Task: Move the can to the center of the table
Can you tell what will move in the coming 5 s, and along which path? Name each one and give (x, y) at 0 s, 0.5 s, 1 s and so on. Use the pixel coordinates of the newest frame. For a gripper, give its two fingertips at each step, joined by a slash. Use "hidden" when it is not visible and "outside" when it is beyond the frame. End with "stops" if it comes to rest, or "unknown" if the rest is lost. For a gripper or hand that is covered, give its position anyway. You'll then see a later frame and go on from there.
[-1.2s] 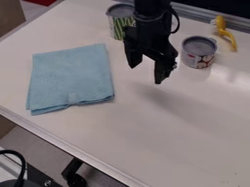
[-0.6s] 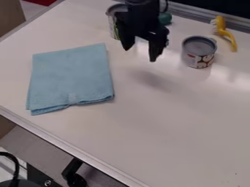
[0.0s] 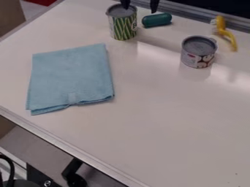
green bean can: (122, 22) (122, 22) (122, 23) (121, 24) (121, 25) (121, 32) (127, 39) (131, 48) (137, 62) (144, 79) (152, 101)
black robot gripper: (126, 9)/(153, 13) (120, 1)/(146, 2) (116, 8)/(142, 7) (113, 14)/(138, 13) (109, 21)/(134, 18) (106, 27)/(134, 24) (109, 34)/(138, 28) (112, 42)/(142, 35) (118, 56)/(150, 50) (126, 72)/(159, 68) (133, 91)/(169, 88)

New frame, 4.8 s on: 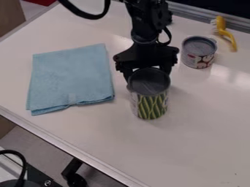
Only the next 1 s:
green bean can: (149, 93) (155, 108) (155, 108)
black robot gripper: (130, 85)/(165, 80) (136, 95)/(173, 92) (142, 79)/(176, 78)

